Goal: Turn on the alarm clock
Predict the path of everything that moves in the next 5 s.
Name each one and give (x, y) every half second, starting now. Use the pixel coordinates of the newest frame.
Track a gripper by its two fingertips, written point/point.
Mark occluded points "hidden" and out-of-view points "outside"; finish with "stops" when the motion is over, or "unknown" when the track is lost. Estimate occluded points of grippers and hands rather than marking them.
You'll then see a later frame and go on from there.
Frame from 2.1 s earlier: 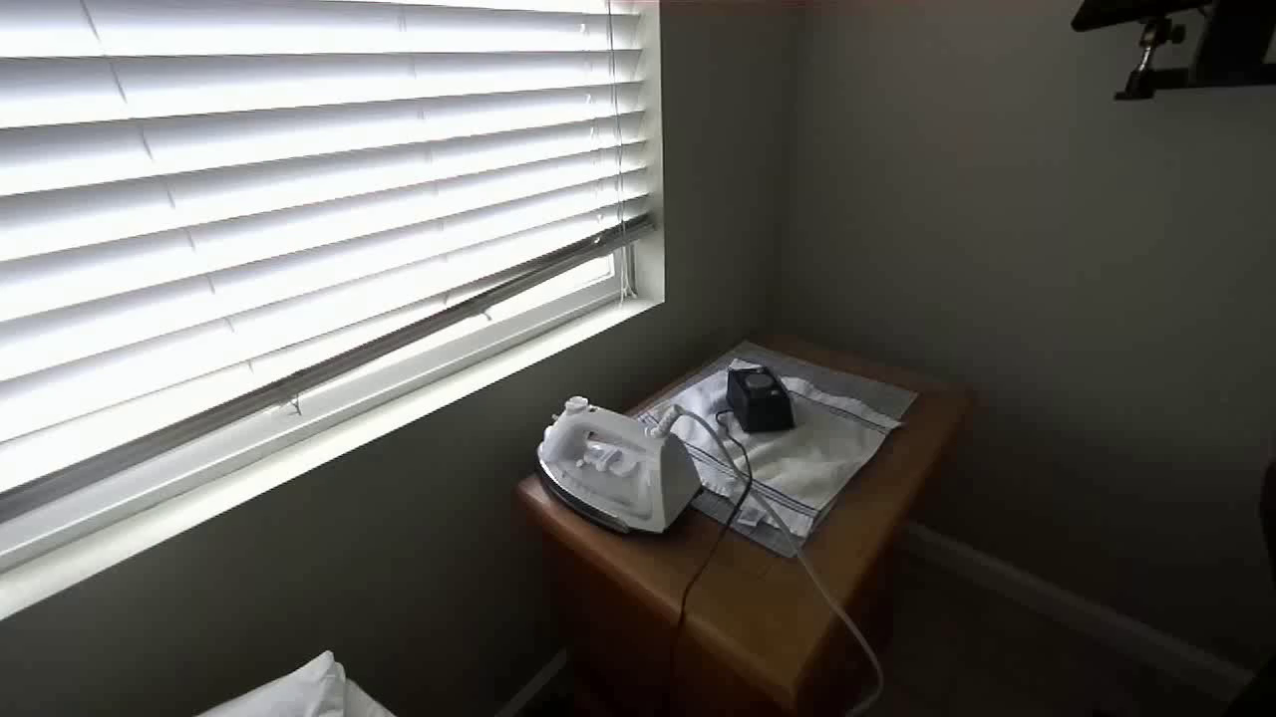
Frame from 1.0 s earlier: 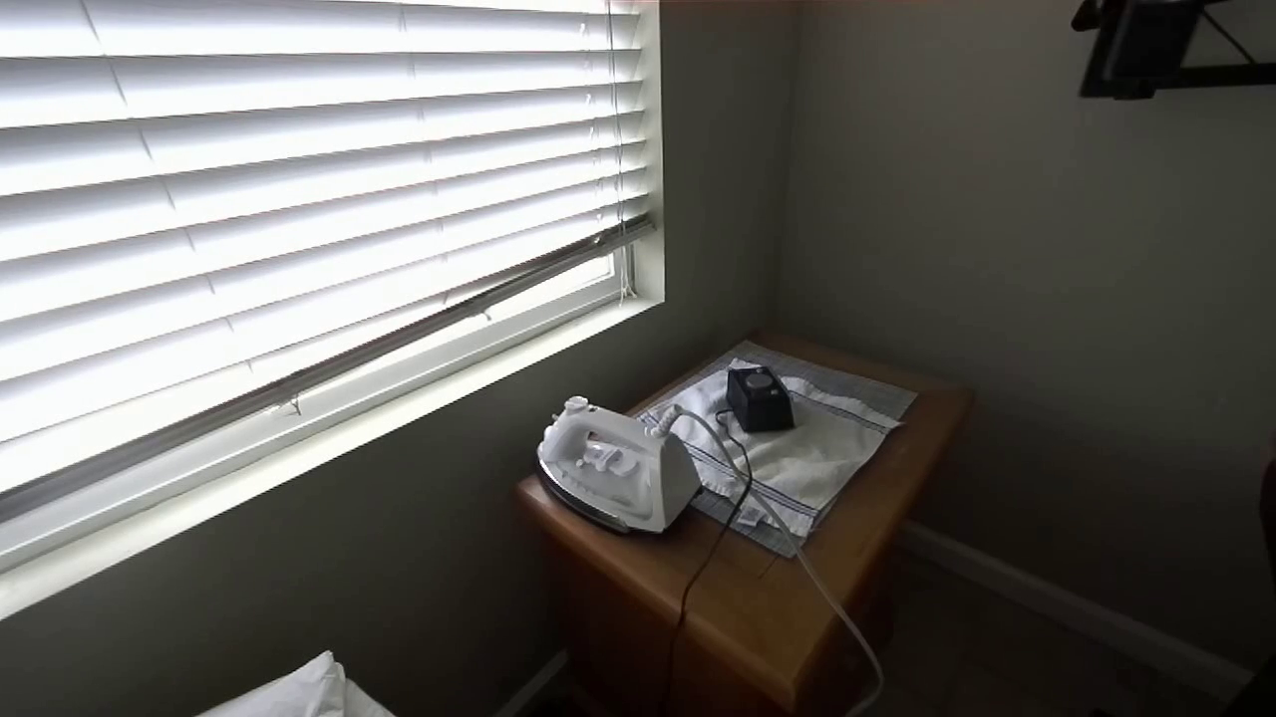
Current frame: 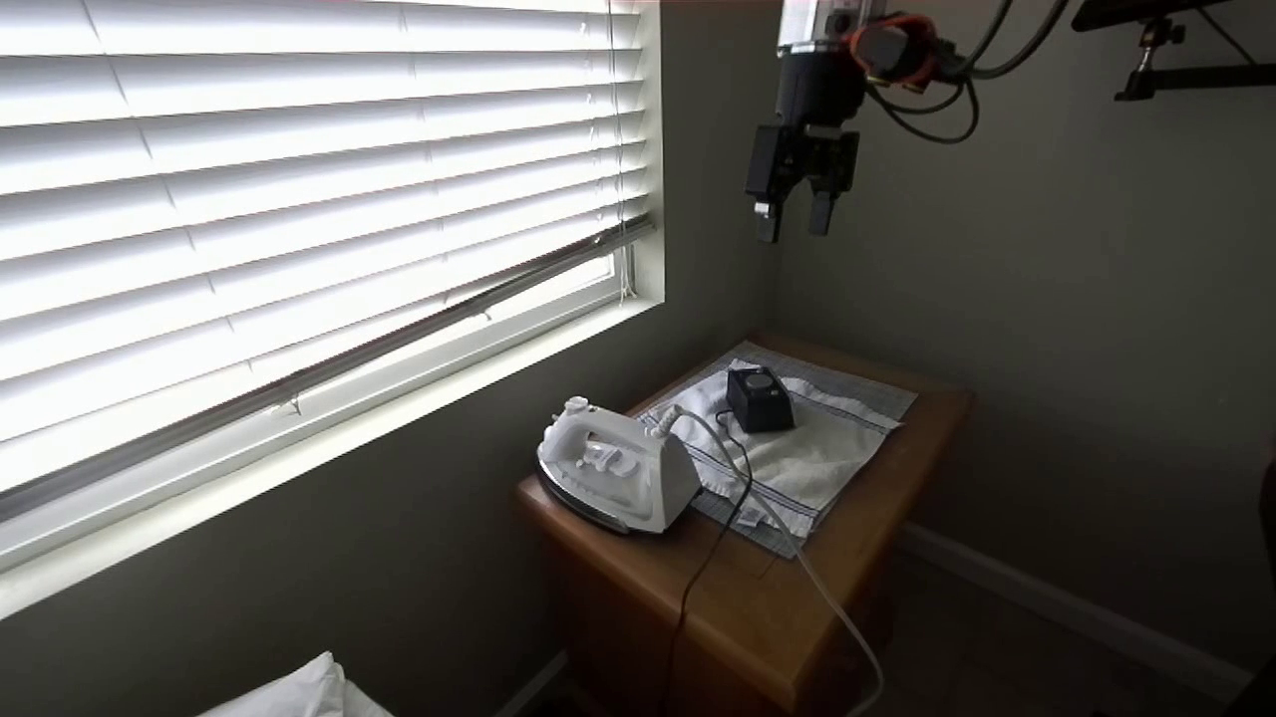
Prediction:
gripper: (817, 235)/(769, 243) (811, 265)/(763, 274) (810, 267)/(762, 276) (810, 269)/(762, 278) (780, 291)/(745, 298) (750, 314)/(743, 315) (755, 335)/(755, 335) (754, 335)/(753, 335) (759, 347)/(759, 347) (764, 365)/(764, 365) (764, 376)/(763, 376)

